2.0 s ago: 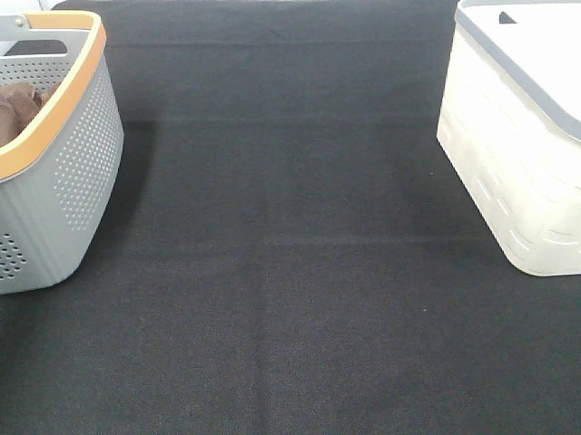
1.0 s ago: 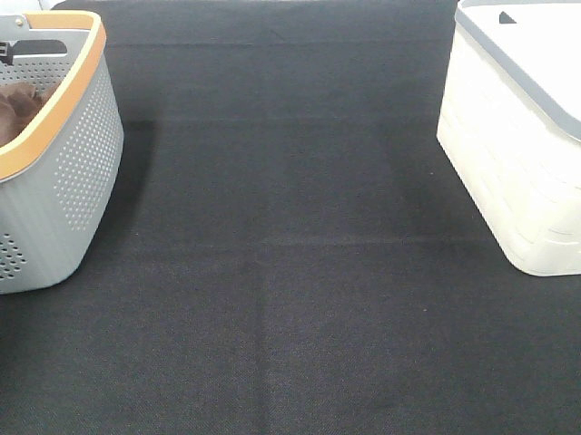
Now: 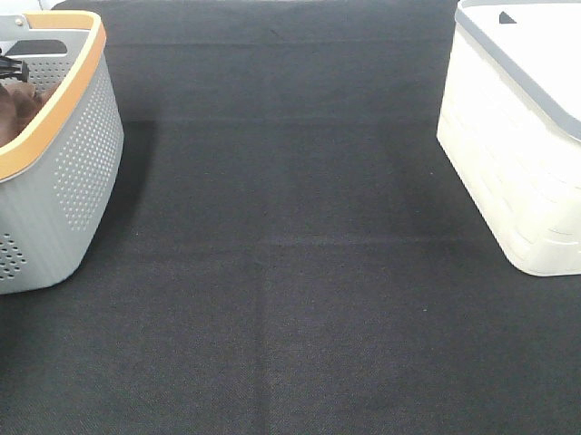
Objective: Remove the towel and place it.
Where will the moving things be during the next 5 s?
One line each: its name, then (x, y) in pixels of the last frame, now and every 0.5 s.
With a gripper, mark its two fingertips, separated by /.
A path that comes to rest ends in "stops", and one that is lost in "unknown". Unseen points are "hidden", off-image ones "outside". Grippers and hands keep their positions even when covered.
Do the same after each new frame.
brown towel: (11, 111) (12, 104) (15, 94) (26, 67) (54, 37) (186, 50) (256, 53) (284, 67) (275, 65) (269, 64) (264, 65)
right gripper: outside outside outside outside outside outside (312, 43)/(329, 62) (273, 54)/(308, 73) (259, 50)/(293, 73) (257, 49)/(286, 74) (258, 44)/(304, 68)

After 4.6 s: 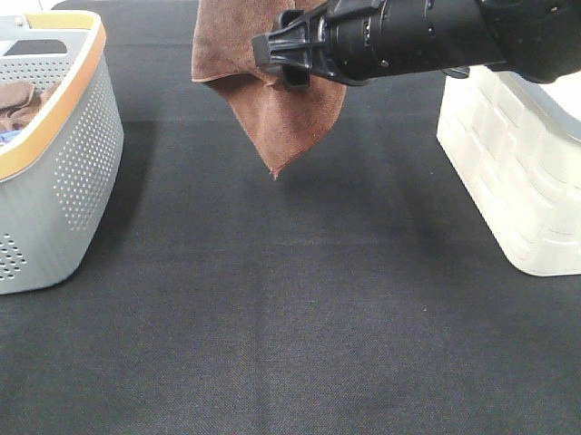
brown towel: (269, 65) (263, 66) (258, 74) (260, 72) (262, 69) (265, 67) (269, 65) (262, 65) (276, 65) (264, 65) (266, 62)
right gripper: (255, 51)/(285, 76) (258, 43)/(305, 67) (251, 48)/(285, 65) (243, 54)/(278, 74) (235, 61)/(271, 82) (227, 62)/(265, 85) (218, 54)/(257, 76) (201, 50)/(244, 71) (205, 52)/(246, 73) (213, 101)/(249, 113) (239, 135)/(275, 147)

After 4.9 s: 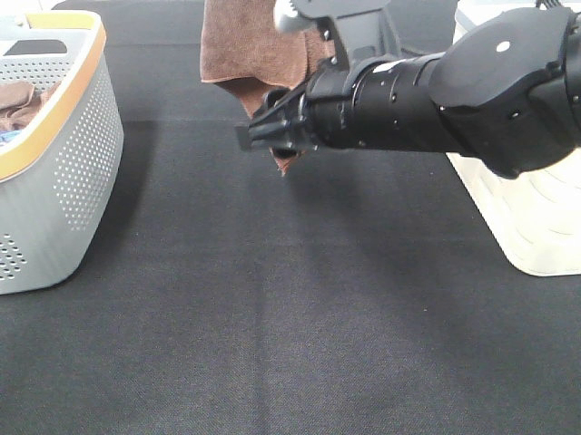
brown towel: (267, 62) (261, 62) (255, 62) (272, 70) (337, 93) (326, 98) (271, 83) (231, 78) (265, 83) (232, 76) (258, 83)
right gripper: (241, 138)/(276, 150) (231, 120)/(266, 129) (221, 102)/(256, 108) (248, 87)/(276, 92) (348, 79)/(359, 85) (362, 87)/(368, 93) (317, 85)/(330, 94) (255, 92)/(292, 103) (228, 132)/(282, 135) (242, 142)/(301, 151) (259, 122)/(308, 130)

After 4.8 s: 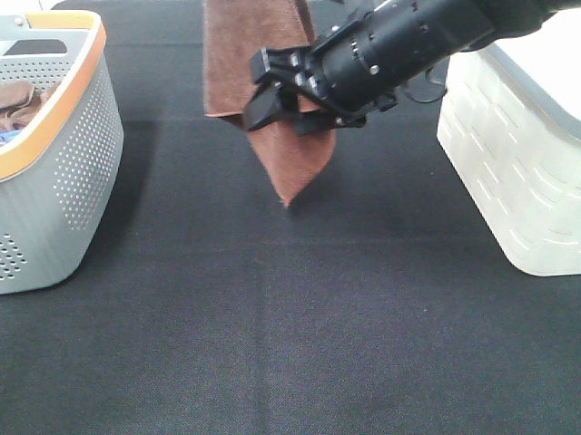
brown towel: (271, 87) (238, 77) (239, 78) (242, 80) (245, 82) (252, 81) (251, 80) (262, 73) (289, 55) (295, 96) (299, 145)
right gripper: (247, 123)/(298, 130) (277, 119)/(323, 129) (280, 116)/(315, 123) (281, 112)/(303, 118) (281, 109)/(292, 112) (308, 91)/(315, 96) (352, 65)/(358, 73) outside outside outside outside

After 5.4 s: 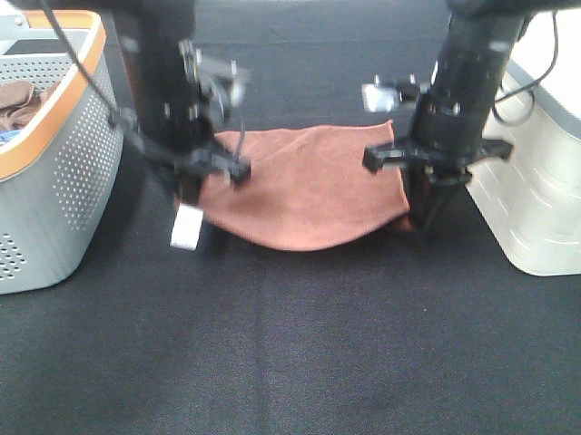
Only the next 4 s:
brown towel: (301, 185) (293, 221) stops
left gripper: (183, 202)/(192, 205) (132, 240)/(198, 274) outside outside outside outside outside outside outside
right gripper: (417, 225)/(424, 227) (378, 248)/(448, 244) outside outside outside outside outside outside outside

